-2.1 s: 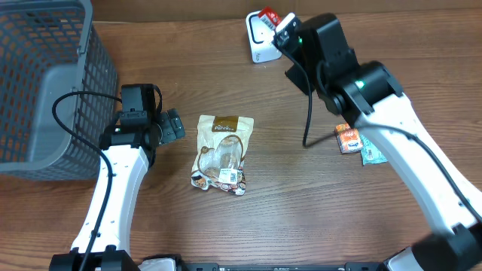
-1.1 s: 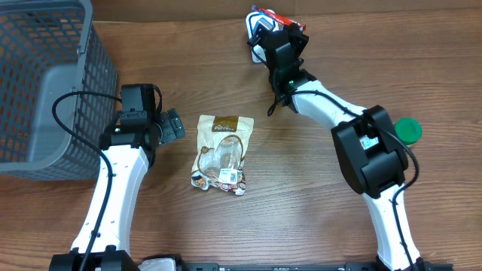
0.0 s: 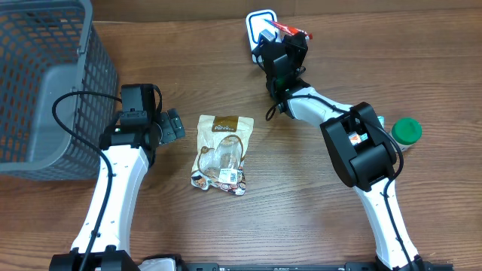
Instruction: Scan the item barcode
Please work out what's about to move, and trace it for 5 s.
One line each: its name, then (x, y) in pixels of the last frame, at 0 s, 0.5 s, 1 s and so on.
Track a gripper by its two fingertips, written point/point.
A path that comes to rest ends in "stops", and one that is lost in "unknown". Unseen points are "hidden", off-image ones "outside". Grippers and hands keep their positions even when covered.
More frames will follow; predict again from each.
red stick packet: (288, 30) (281, 39) (284, 44) (282, 24) (317, 124) (330, 127) (343, 130) (354, 132) stops
robot's right gripper: (303, 35)/(303, 35) (295, 45)/(295, 45) (297, 52)/(297, 52) (310, 66)/(310, 66) (322, 142)/(322, 142) (350, 148)/(350, 148) (358, 142)/(358, 142) (355, 146)/(362, 145) (354, 132)/(372, 131) (267, 116)/(285, 115) (248, 135)/(269, 133)

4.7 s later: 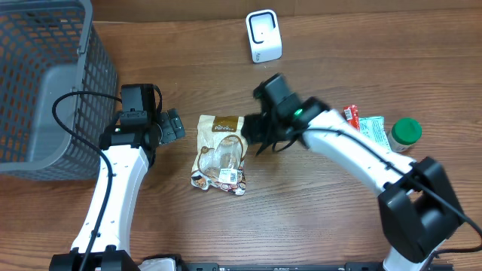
beige and brown snack pouch: (222, 154) (222, 154) (222, 154) (255, 149) (255, 151) (256, 152) (257, 152) (256, 151) (257, 149) (260, 145) (262, 142)
robot's left gripper: (138, 138)/(173, 124) (145, 131)/(178, 117) (210, 139)/(215, 137) (258, 146)/(263, 146) (227, 132)/(248, 130) (208, 163)/(235, 158) (215, 164)/(239, 157) (225, 159)/(237, 156) (225, 154)/(231, 152) (232, 143)/(236, 141) (235, 141)/(239, 140)
robot's right gripper: (244, 134)/(264, 132) (260, 134)/(282, 133) (284, 129)/(306, 132) (302, 127)/(324, 132) (284, 132)/(312, 133) (276, 130)/(304, 127) (277, 140)/(303, 136) (276, 143)/(305, 139) (279, 144)/(307, 141) (270, 141)/(295, 141) (266, 141)/(277, 142)

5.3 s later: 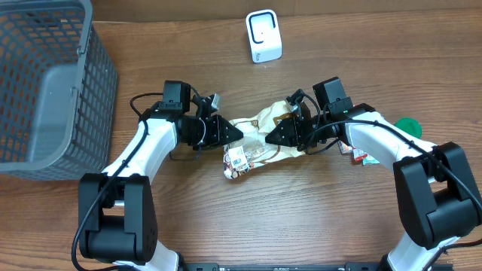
beige and brown snack pouch: (264, 140) (261, 137) (263, 124) (264, 70) (262, 13) (251, 1) (251, 5) (252, 6) (254, 6) (256, 12) (251, 20)
robot's left gripper: (234, 138)/(240, 136) (211, 121)/(232, 116) (144, 119)/(177, 107) (132, 120)/(165, 106) stops
robot's right gripper: (267, 142)/(274, 142) (268, 139)/(272, 139) (270, 129)/(274, 127) (276, 94)/(281, 88) (283, 20)/(291, 10) (266, 8)/outside (261, 16)/(266, 9) (262, 23)/(267, 17) (263, 21)/(268, 15) (263, 26)/(268, 20) (257, 35)/(261, 29)

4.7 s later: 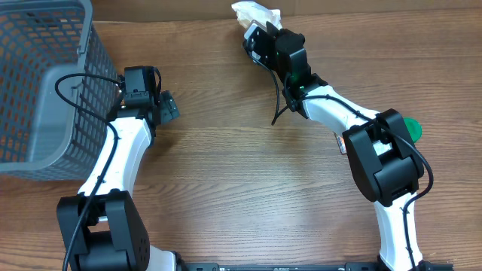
beige and brown snack pouch: (257, 16) (248, 23) (243, 28) (243, 13) (274, 57) (302, 124) (304, 144) (303, 148) (300, 145) (295, 138) (292, 131)
robot's right gripper: (264, 32)/(268, 26) (248, 36)/(253, 30) (250, 47)/(254, 41) (254, 34)/(260, 29) (289, 49)/(296, 45) (311, 130)/(317, 129) (312, 129)/(345, 118) (319, 128)/(337, 131) (306, 161)/(307, 161) (315, 143)/(315, 143) (292, 130)/(295, 130)

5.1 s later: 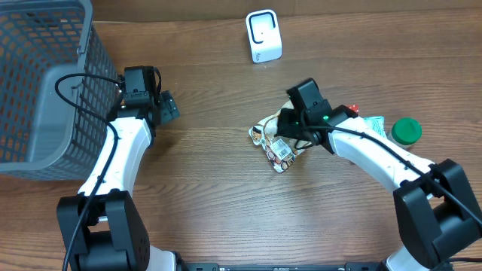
beige and brown snack pouch: (292, 131) (294, 130) (303, 135) (303, 136) (303, 136) (308, 136) (318, 135) stops
robot's right gripper: (280, 126)/(283, 127) (270, 153)/(274, 153) (324, 169)/(324, 169) (292, 135)/(293, 135) (271, 148)/(274, 148) (291, 144)/(294, 144) (319, 149)/(320, 149) (310, 124)/(331, 127) (302, 122)/(338, 126) (302, 122)/(338, 126) (303, 114)/(340, 119)

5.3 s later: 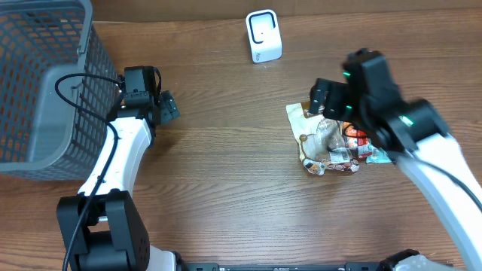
robot's left gripper: (132, 120)/(165, 106) (132, 120)/(165, 106) (132, 120)/(165, 106) (132, 120)/(165, 106) (132, 120)/(165, 106) (132, 120)/(165, 106) (132, 120)/(165, 106) (132, 120)/(165, 106) (110, 103)/(147, 84) (52, 121)/(99, 93) (75, 161)/(118, 136)
robot's right gripper: (314, 93)/(355, 100) (393, 111)/(441, 117) (411, 158)/(453, 161) (402, 160)/(456, 144) (362, 152)/(404, 142) (354, 159)/(395, 149) stops

